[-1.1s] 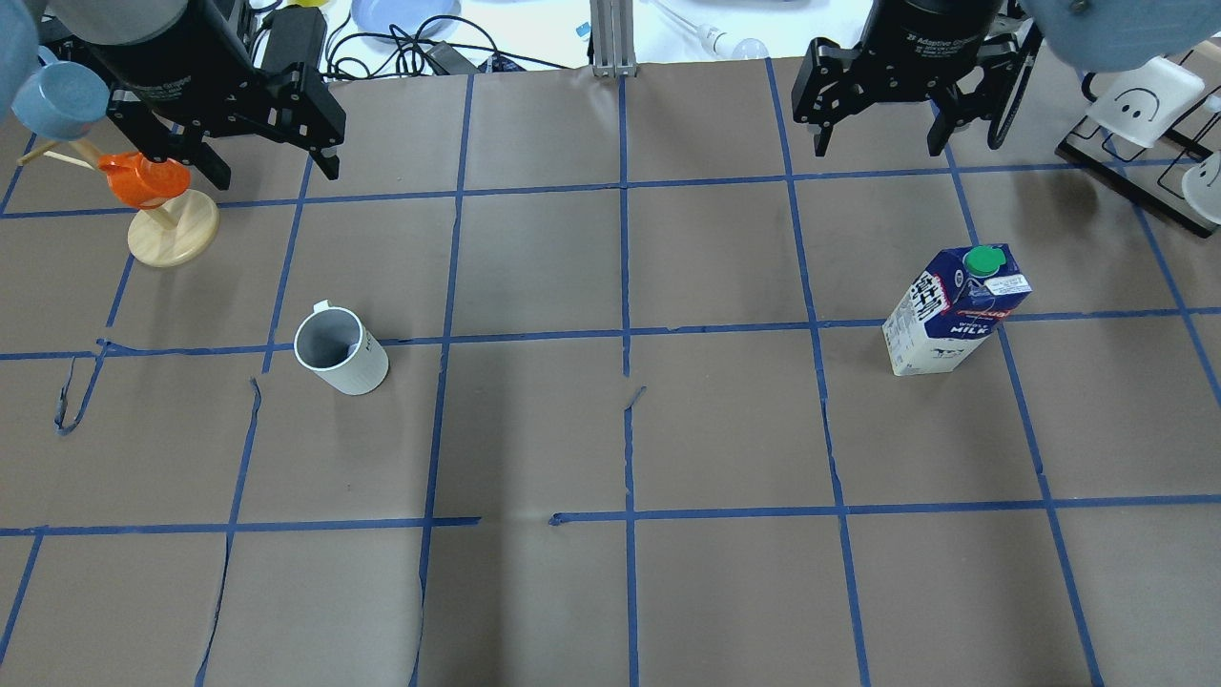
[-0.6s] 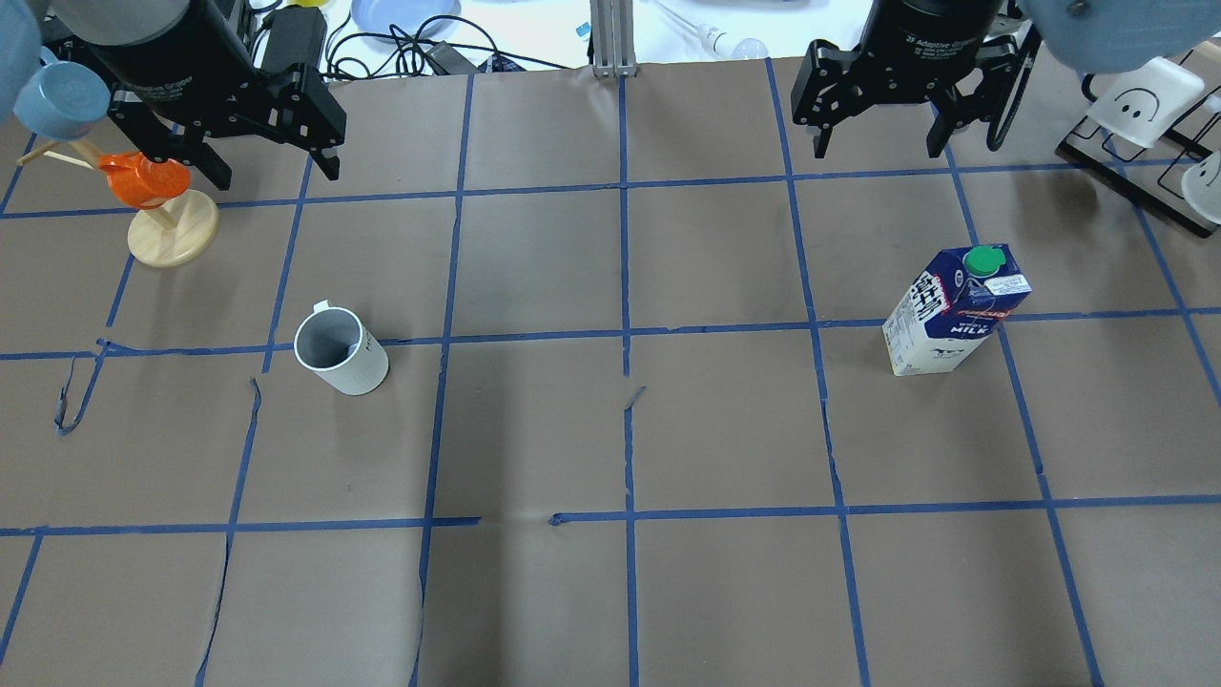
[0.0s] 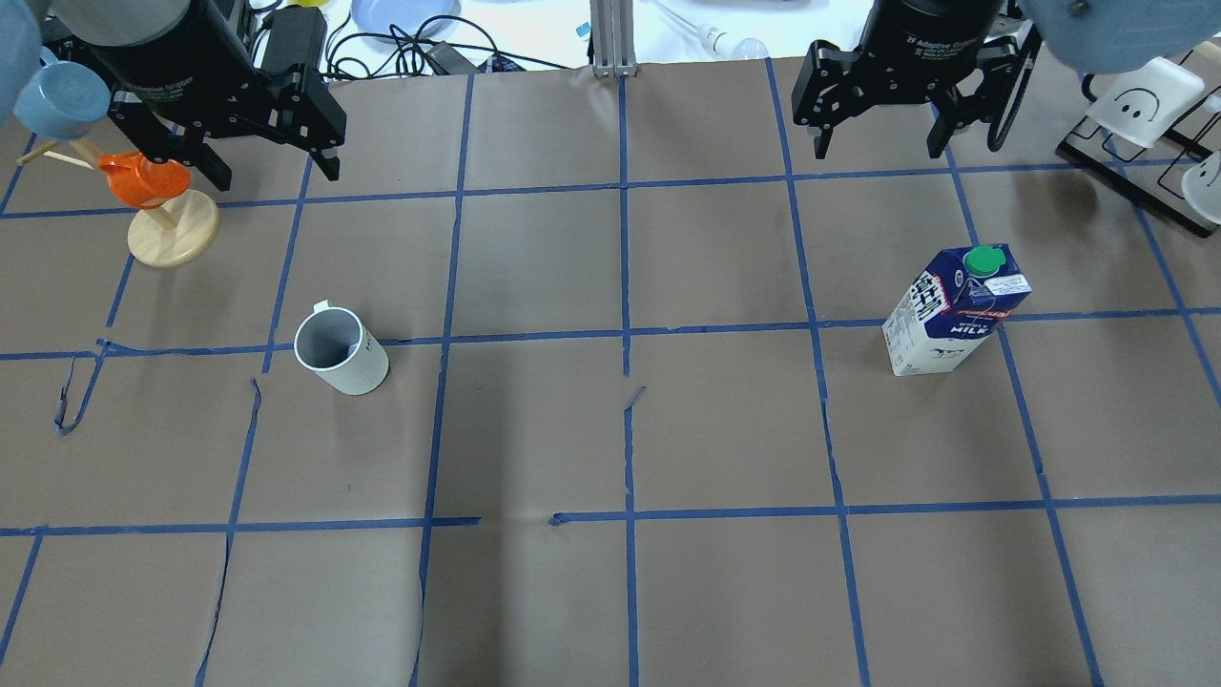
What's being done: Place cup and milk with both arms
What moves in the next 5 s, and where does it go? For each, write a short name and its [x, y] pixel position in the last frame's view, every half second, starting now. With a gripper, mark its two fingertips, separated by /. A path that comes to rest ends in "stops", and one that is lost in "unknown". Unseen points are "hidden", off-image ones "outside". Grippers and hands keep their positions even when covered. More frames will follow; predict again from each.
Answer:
white mug: [342, 349] [342, 349] [342, 349] [342, 349] [342, 349] [342, 349] [342, 349] [344, 341] [388, 304] [489, 289] [599, 290]
robot's left gripper: [231, 183]/[331, 172] [231, 182]/[330, 171] [231, 182]/[330, 171] [188, 177]/[286, 172] [167, 250]/[251, 244] [227, 319]/[299, 312] [262, 342]/[322, 335] [301, 338]/[313, 336] [333, 305]/[335, 305] [480, 276]/[482, 275] [563, 297]/[566, 296]
robot's right gripper: [823, 150]/[926, 151] [823, 151]/[926, 151] [822, 152]/[926, 153] [828, 153]/[930, 152] [901, 181]/[997, 175] [939, 226]/[1026, 221] [931, 274]/[1013, 269] [937, 279]/[1020, 273] [942, 277]/[1024, 272] [946, 280]/[1027, 277] [954, 285]/[1010, 283]

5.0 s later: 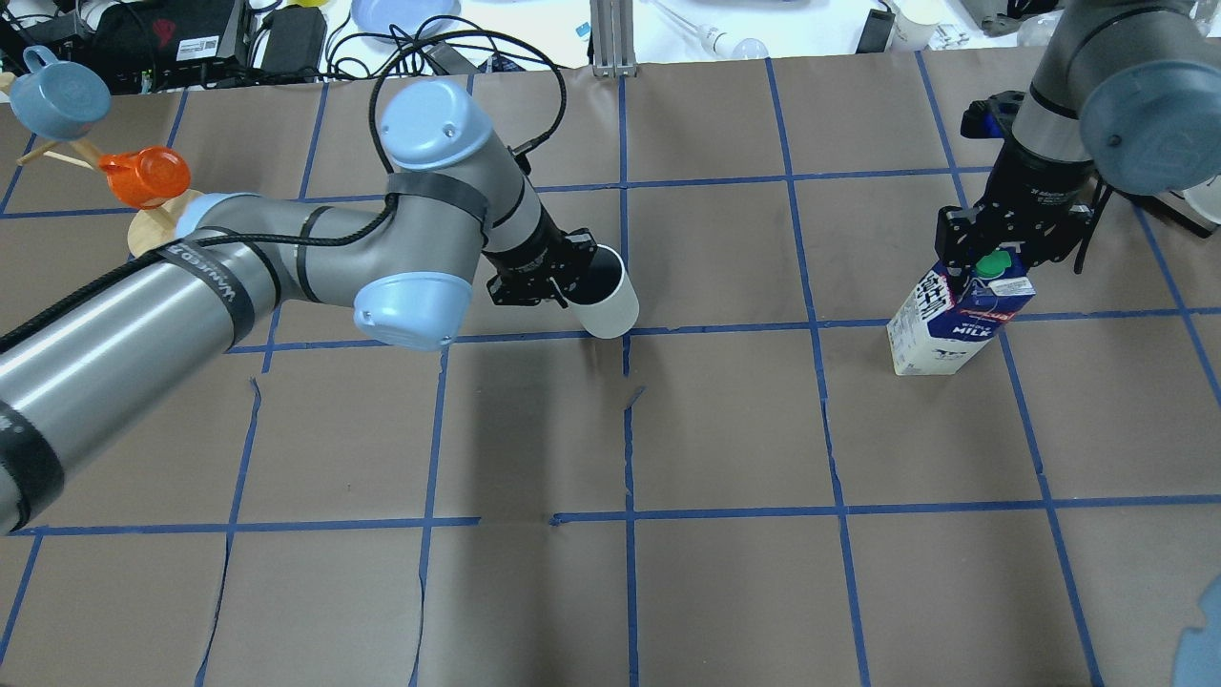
white mug: [599, 290] [597, 307] stops
blue and white milk carton: [958, 313] [955, 305] [899, 285] [779, 293] [696, 301] [672, 309] stops
robot's left gripper: [563, 297]/[566, 296] [566, 311]/[568, 310] [560, 315]/[577, 306] [426, 244]/[499, 221] [305, 200]/[387, 182] [287, 187]/[374, 170] [273, 180]/[364, 166] [261, 179]/[355, 172] [259, 181]/[353, 174] stops
robot's right gripper: [954, 285]/[1010, 283] [962, 277]/[1003, 276] [893, 257]/[932, 256] [757, 261]/[798, 263] [673, 275]/[713, 279] [658, 281]/[697, 286] [645, 274]/[714, 282] [664, 213]/[751, 221] [710, 176]/[812, 173] [805, 142]/[907, 133] [879, 135]/[983, 127]

